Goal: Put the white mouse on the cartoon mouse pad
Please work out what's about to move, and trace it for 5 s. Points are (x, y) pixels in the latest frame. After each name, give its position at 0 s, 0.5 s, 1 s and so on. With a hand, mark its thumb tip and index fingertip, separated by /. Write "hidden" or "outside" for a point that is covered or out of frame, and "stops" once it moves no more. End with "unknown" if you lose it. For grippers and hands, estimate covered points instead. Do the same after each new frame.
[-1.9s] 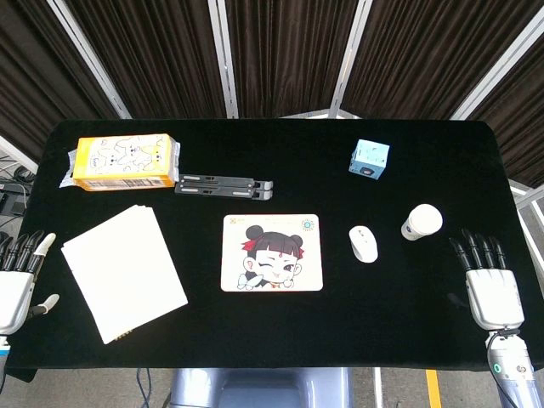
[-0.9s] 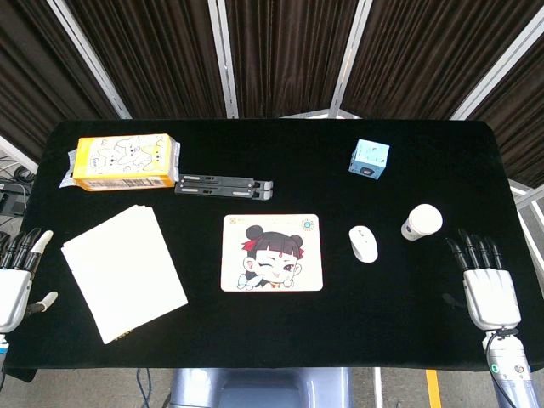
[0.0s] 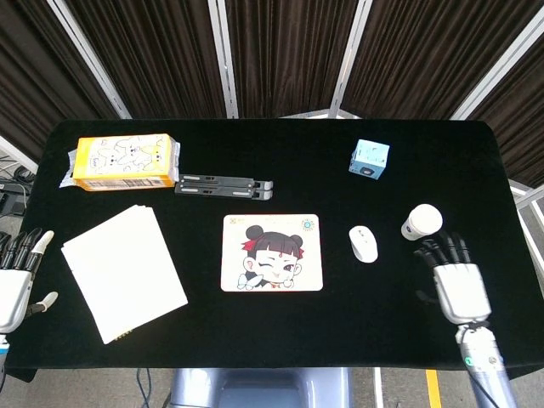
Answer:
white computer mouse: (363, 244) (363, 244) (363, 244) (363, 244) (363, 244) (363, 244) (366, 241) (371, 237) stops
right hand: (418, 293)/(416, 252) (370, 290)/(371, 252) (366, 280)/(367, 244) (364, 272)/(367, 250) (362, 267)/(366, 253) (360, 263)/(365, 249) (361, 258)/(367, 244) (368, 254)/(375, 238) (371, 253)/(377, 233) (358, 256)/(362, 228) (356, 255)/(361, 220)

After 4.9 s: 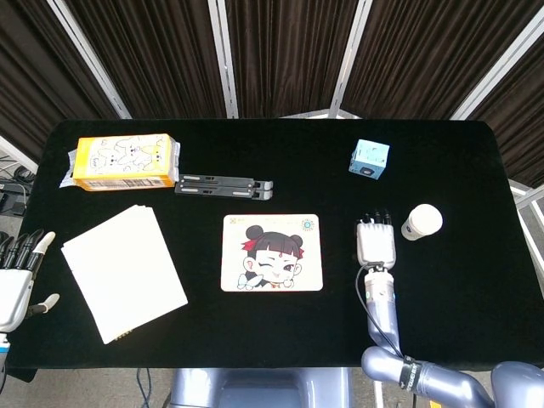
white computer mouse: (373, 235) (374, 235) (374, 234) (374, 234) (376, 232) (377, 231) (368, 231) (354, 229) (325, 233) (304, 248) (286, 261)
right hand: (355, 256)/(360, 221) (361, 250)/(365, 215) (366, 245)/(371, 210) (369, 243)/(374, 208) (372, 242)/(377, 208) (375, 242)/(380, 209) (367, 242)/(372, 208) (354, 241)/(358, 207) (324, 247)/(328, 211) (304, 263)/(305, 227) (287, 277)/(285, 240)

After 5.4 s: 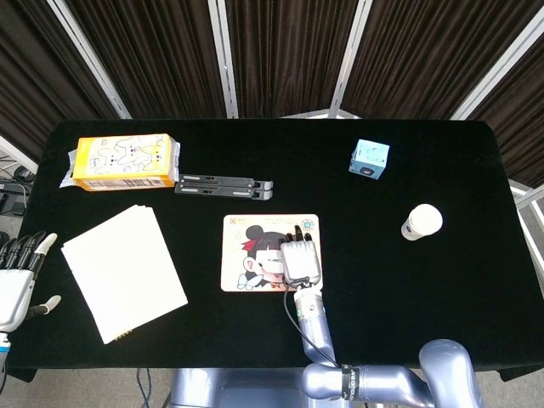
left hand: (59, 298)/(54, 235) (59, 298)/(55, 236) (60, 298)/(56, 236) (69, 295)/(68, 233) (105, 276)/(116, 214) (172, 263)/(190, 207) (219, 263)/(244, 211) (250, 271)/(276, 221) (261, 273)/(288, 224) (264, 266)/(289, 218) (266, 257)/(291, 210)
right hand: (283, 278)/(280, 241) (301, 273)/(297, 228) (347, 263)/(343, 217) (393, 281)/(391, 235) (406, 279)/(409, 231) (405, 272)/(411, 224) (413, 264)/(425, 215) (420, 257)/(437, 209) (420, 256)/(439, 207) (416, 258)/(433, 210) (413, 260)/(428, 211)

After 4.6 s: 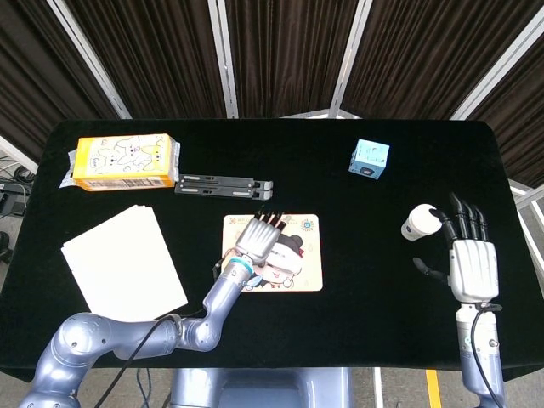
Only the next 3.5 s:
white computer mouse: (283, 258) (284, 255) (290, 254) (296, 254) (299, 254) stops
left hand: (264, 264)/(289, 217) (267, 256)/(291, 208) (275, 250)/(298, 203) (282, 247)/(305, 201) (285, 244)/(306, 197) (287, 241)/(308, 192) (288, 240)/(311, 190) (264, 224)/(285, 170)

